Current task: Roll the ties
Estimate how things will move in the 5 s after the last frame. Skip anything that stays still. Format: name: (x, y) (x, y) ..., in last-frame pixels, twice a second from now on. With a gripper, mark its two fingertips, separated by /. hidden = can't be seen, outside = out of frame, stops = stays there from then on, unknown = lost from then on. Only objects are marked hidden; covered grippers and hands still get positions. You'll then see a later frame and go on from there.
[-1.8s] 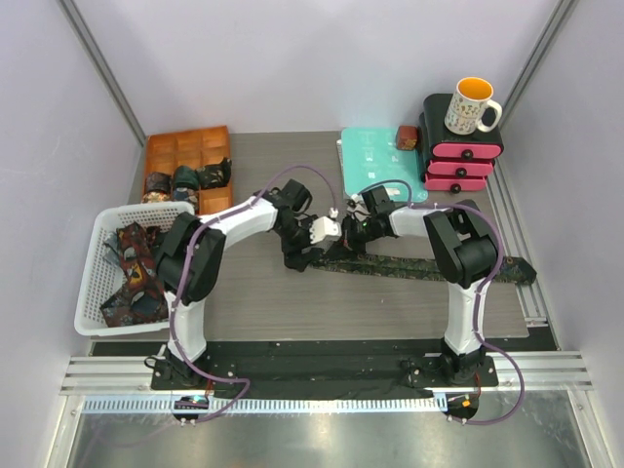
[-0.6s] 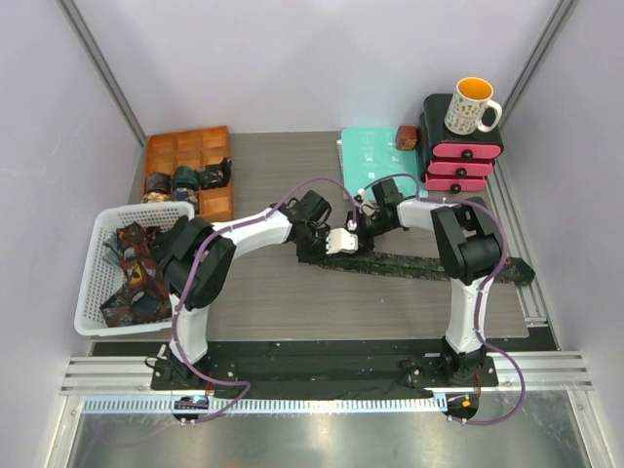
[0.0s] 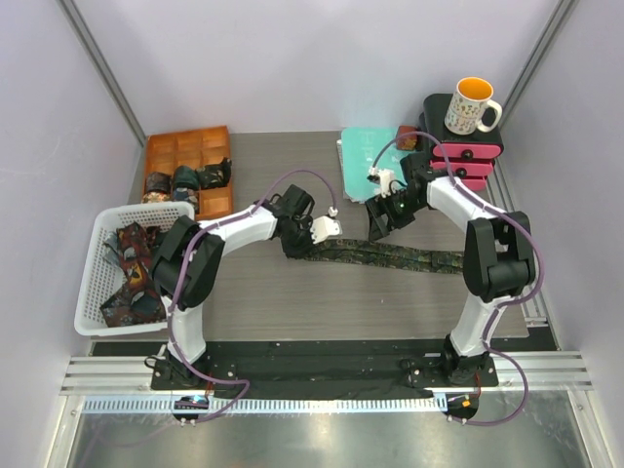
dark green patterned tie: (419, 259) (417, 261) (412, 259) (409, 253) stops
robot's left gripper: (300, 251)/(301, 256) (299, 251)/(300, 256) (291, 253)/(292, 258) (296, 258)/(295, 264) (295, 256)/(295, 262) (295, 256)/(295, 262) (295, 256)/(295, 262) (285, 245)/(287, 264) (289, 248)/(291, 265) (290, 252)/(291, 259) (300, 248)/(301, 257)
robot's right gripper: (370, 240)/(386, 230) (369, 266)/(378, 244) (374, 253)/(374, 253) (377, 252)/(381, 236) (346, 241)/(353, 242) (306, 247)/(313, 251) (303, 253)/(304, 253) stops

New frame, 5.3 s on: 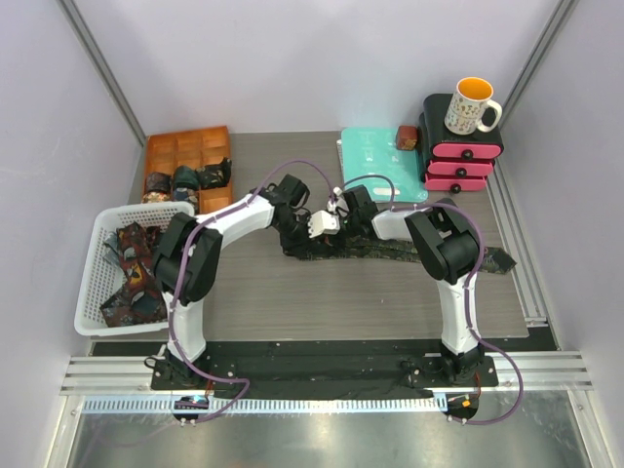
robot's right gripper: (307, 251)/(307, 251) (306, 251)/(308, 252) (328, 237)/(332, 240) (314, 234)/(321, 241) (318, 241)/(324, 246) (356, 218)/(370, 209) (367, 222)/(374, 211) (364, 253)/(366, 243) (366, 250)/(367, 244) (368, 244)/(368, 244) (371, 260)/(371, 260)

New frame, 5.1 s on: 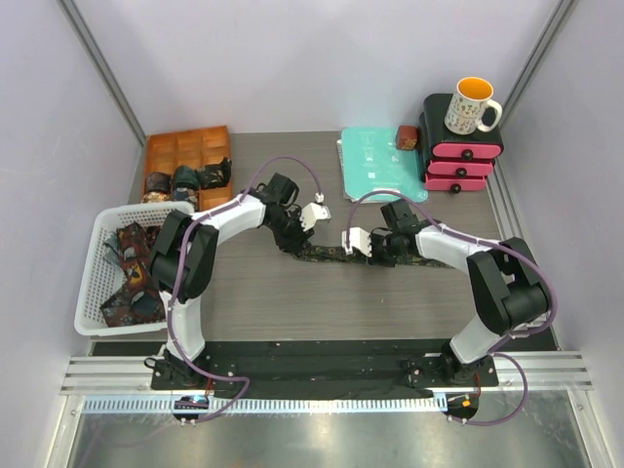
robot's right gripper: (370, 262)/(370, 262) (371, 265)/(371, 255) (362, 226)/(366, 224) (321, 238)/(328, 244) (304, 239)/(312, 247) (305, 244)/(306, 245) (303, 241)/(310, 246) (302, 243)/(303, 244) (306, 245)/(306, 245) (314, 247)/(314, 247) (316, 248)/(316, 248)

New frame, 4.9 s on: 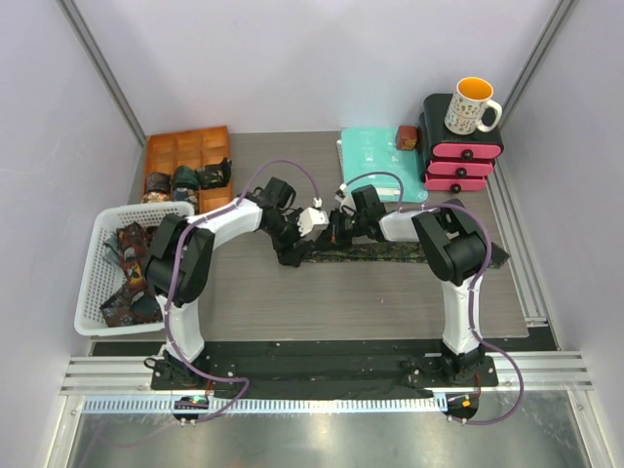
robot's left gripper: (294, 244)/(299, 265) (302, 245)/(304, 257) (315, 246)/(316, 256) (316, 249)/(317, 258) (316, 250)/(317, 257) (315, 250)/(316, 257) (315, 250)/(316, 257) (315, 250)/(315, 257) (299, 230)/(308, 254) (299, 217)/(313, 243) (297, 245)/(304, 274)
robot's right gripper: (315, 248)/(316, 248) (317, 248)/(317, 249) (319, 249)/(319, 249) (327, 245)/(330, 248) (333, 239)/(340, 246) (328, 246)/(334, 254) (326, 242)/(330, 250) (327, 250)/(327, 250) (336, 255)/(336, 255) (332, 256)/(332, 256) (322, 260)/(322, 260)

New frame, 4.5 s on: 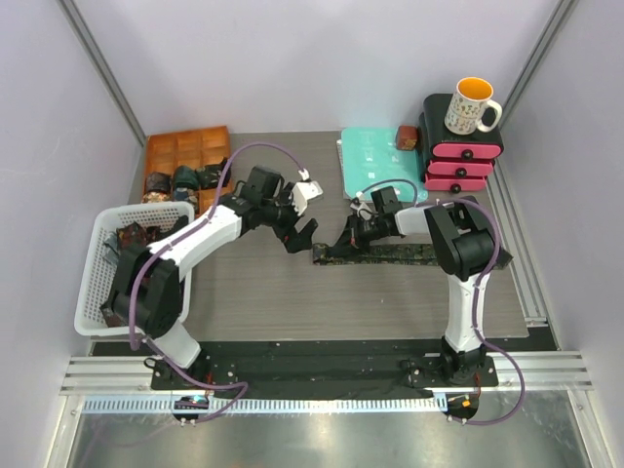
robot's left gripper: (298, 220)/(312, 246) (298, 245)/(304, 274) (303, 243)/(306, 268) (300, 254)/(313, 279) (315, 254)/(327, 276) (322, 262)/(325, 272) (330, 262)/(332, 271) (330, 261)/(332, 270) (328, 255)/(333, 274) (325, 255)/(333, 279) (337, 260)/(339, 269)
robot's right gripper: (331, 256)/(331, 256) (322, 260)/(322, 260) (322, 261)/(322, 261) (327, 266)/(327, 266) (331, 270)/(331, 271) (331, 270)/(331, 270) (344, 257)/(351, 263) (342, 257)/(349, 264) (347, 264)/(347, 264) stops

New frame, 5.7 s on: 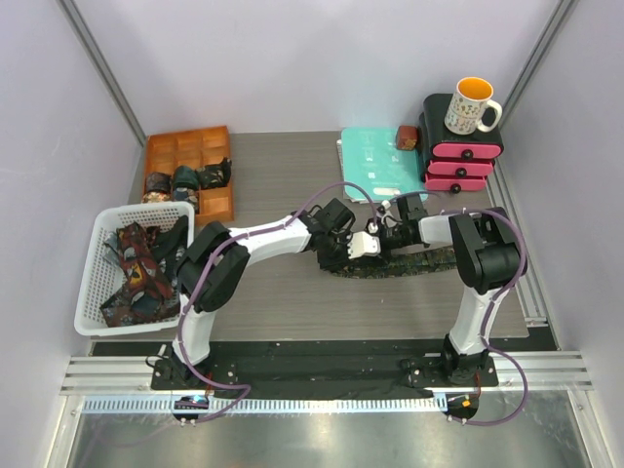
robot's left gripper: (336, 260)/(336, 269) (335, 256)/(336, 271) (324, 254)/(332, 275) (346, 258)/(350, 270) (341, 258)/(343, 269) (342, 260)/(343, 271) (341, 260)/(343, 271) (325, 253)/(332, 275) (345, 250)/(350, 272) (335, 257)/(337, 267) (343, 258)/(345, 268)
robot's right gripper: (347, 256)/(353, 263) (347, 261)/(347, 262) (356, 263)/(356, 264) (357, 264)/(357, 264) (347, 261)/(349, 263) (355, 254)/(360, 261) (351, 261)/(351, 262) (361, 266)/(362, 266) (360, 266)/(360, 266) (341, 264)/(342, 264) (356, 253)/(360, 258)

